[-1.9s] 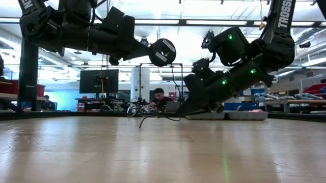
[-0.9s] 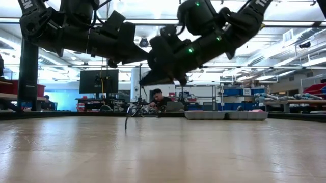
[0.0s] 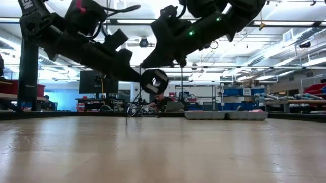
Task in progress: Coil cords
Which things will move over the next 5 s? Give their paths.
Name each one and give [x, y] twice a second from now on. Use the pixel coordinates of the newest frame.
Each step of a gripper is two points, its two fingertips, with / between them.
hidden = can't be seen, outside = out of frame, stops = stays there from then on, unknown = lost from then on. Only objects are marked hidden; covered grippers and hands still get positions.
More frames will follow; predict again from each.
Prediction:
black spool with white labels: [154, 81] [156, 81] [163, 63] [166, 56] [165, 56] [163, 56] stops
thin black cord: [139, 88] [169, 91] [187, 102] [194, 104] [192, 103] [188, 102] [186, 102] [186, 102] [185, 102] [180, 100] [180, 100]
robot's left gripper: [145, 80]/[145, 80] [146, 82]/[146, 82] [154, 67]/[154, 67] [157, 55]/[157, 54] [155, 53]/[155, 53] [154, 55]/[154, 55] [153, 54]/[153, 54] [153, 54]/[153, 54] [153, 53]/[153, 53] [153, 52]/[153, 52] [153, 56]/[153, 56]
robot's right gripper: [142, 66]/[142, 66] [172, 72]/[172, 72] [191, 101]/[191, 101] [206, 116]/[206, 116] [216, 120]/[217, 120] [243, 88]/[245, 88] [197, 81]/[199, 81] [190, 94]/[192, 94] [188, 98]/[190, 98] [180, 100]/[181, 100] [193, 98]/[193, 98]

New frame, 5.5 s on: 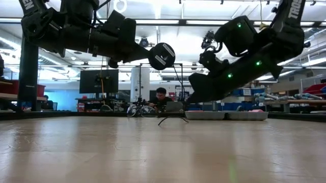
black spool with white labels: [162, 56] [162, 56] [162, 56] [159, 61] [157, 72] [155, 79] [155, 84] [155, 78] [152, 74] [147, 73] [145, 74]
thin black cord: [180, 100] [180, 100] [175, 100] [157, 97] [151, 95] [158, 95] [172, 96] [191, 92] [197, 90] [192, 90] [190, 91]
robot's left gripper: [153, 55]/[153, 55] [153, 55]/[153, 55] [153, 54]/[153, 54] [151, 58]/[151, 58] [148, 72]/[148, 72] [145, 79]/[145, 79] [146, 81]/[146, 81] [150, 72]/[150, 72] [139, 67]/[139, 67] [135, 70]/[135, 70] [136, 70]/[136, 70]
robot's right gripper: [187, 102]/[189, 102] [182, 100]/[185, 100] [179, 101]/[179, 101] [151, 81]/[151, 81] [142, 69]/[142, 69] [157, 66]/[157, 66] [175, 75]/[175, 75] [191, 88]/[192, 88] [216, 97]/[218, 95] [216, 107]/[219, 107] [217, 109]/[220, 109]

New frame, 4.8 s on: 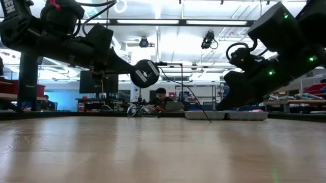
black spool with white labels: [145, 73] [145, 75] [145, 77] [146, 73] [148, 65] [149, 75] [149, 85] [149, 91] [149, 91] [150, 90] [151, 87]
thin black cord: [190, 91] [190, 91] [191, 91] [190, 89] [185, 87] [180, 90] [176, 93] [173, 95] [172, 95] [173, 93] [175, 92]
robot's left gripper: [136, 70]/[136, 70] [136, 70]/[136, 70] [134, 79]/[134, 79] [138, 65]/[138, 65] [139, 62]/[139, 62] [139, 84]/[139, 84] [140, 85]/[140, 85] [140, 87]/[140, 87] [140, 86]/[140, 86] [140, 85]/[140, 85] [145, 66]/[145, 66]
robot's right gripper: [217, 109]/[220, 108] [216, 108]/[220, 108] [211, 102]/[215, 103] [209, 99]/[212, 100] [205, 99]/[208, 101] [204, 99]/[207, 101] [190, 94]/[191, 96] [176, 100]/[178, 100] [170, 99]/[172, 99] [171, 98]/[171, 98] [182, 112]/[182, 112]

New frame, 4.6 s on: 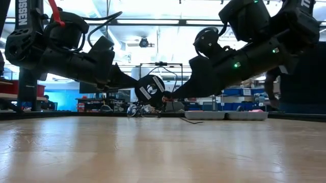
black spool with white labels: [150, 89] [151, 87] [152, 84] [153, 81] [154, 81] [155, 80] [156, 82] [160, 77] [160, 77] [161, 68] [166, 66]
thin black cord: [173, 93] [175, 92] [177, 90] [178, 89] [180, 89] [181, 89] [180, 91] [183, 90] [184, 91] [188, 94] [182, 99]
robot's left gripper: [140, 85]/[140, 85] [147, 61]/[147, 61] [149, 79]/[149, 79] [143, 78]/[143, 78] [142, 80]/[142, 80] [145, 78]/[145, 78] [144, 81]/[144, 81] [149, 76]/[149, 76] [148, 77]/[148, 77] [148, 79]/[148, 79] [152, 63]/[152, 63]
robot's right gripper: [173, 96]/[173, 96] [178, 113]/[178, 113] [161, 120]/[161, 120] [195, 102]/[195, 102] [198, 95]/[198, 95] [179, 100]/[182, 99] [181, 93]/[184, 90] [182, 96]/[186, 94] [184, 94]/[184, 94] [186, 85]/[186, 85] [186, 101]/[186, 101]

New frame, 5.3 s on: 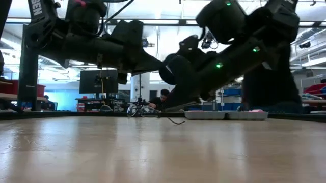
black spool with white labels: [174, 70] [169, 91] [166, 101] [165, 106] [164, 108] stops
thin black cord: [168, 105] [154, 100] [145, 106] [140, 117] [137, 120] [135, 121] [136, 121] [137, 121] [137, 121] [138, 120] [140, 120]
robot's left gripper: [164, 65]/[164, 65] [161, 84]/[162, 84] [156, 95]/[156, 95] [156, 98]/[156, 98] [155, 100]/[155, 100] [154, 100]/[154, 100] [154, 100]/[154, 100] [154, 100]/[154, 100] [155, 98]/[155, 98] [153, 101]/[153, 101] [153, 102]/[153, 102]
robot's right gripper: [164, 107]/[164, 107] [153, 95]/[153, 95] [158, 88]/[158, 88] [177, 84]/[177, 84] [183, 93]/[183, 93] [155, 105]/[155, 105] [124, 118]/[127, 114] [123, 122]/[126, 117] [124, 122]/[126, 120] [126, 103]/[127, 103] [165, 77]/[165, 77]

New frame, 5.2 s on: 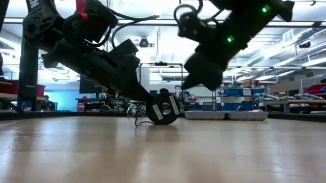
thin black cord: [141, 119] [141, 120] [141, 120] [141, 120] [142, 119] [144, 107] [160, 94] [175, 98] [182, 109] stops
robot's left gripper: [153, 102]/[153, 102] [154, 102]/[154, 102] [154, 100]/[154, 100] [154, 100]/[154, 100] [155, 99]/[155, 99] [156, 98]/[156, 98] [154, 101]/[154, 101] [156, 100]/[156, 100] [157, 96]/[157, 96] [158, 94]/[158, 94] [158, 98]/[158, 98]
robot's right gripper: [182, 87]/[182, 87] [173, 99]/[173, 99] [150, 95]/[152, 95] [141, 108]/[143, 105] [134, 120]/[137, 116] [135, 118]/[135, 118] [160, 71]/[160, 71] [189, 106]/[189, 106] [193, 123]/[193, 123] [190, 122]/[191, 121] [185, 120]/[186, 119]

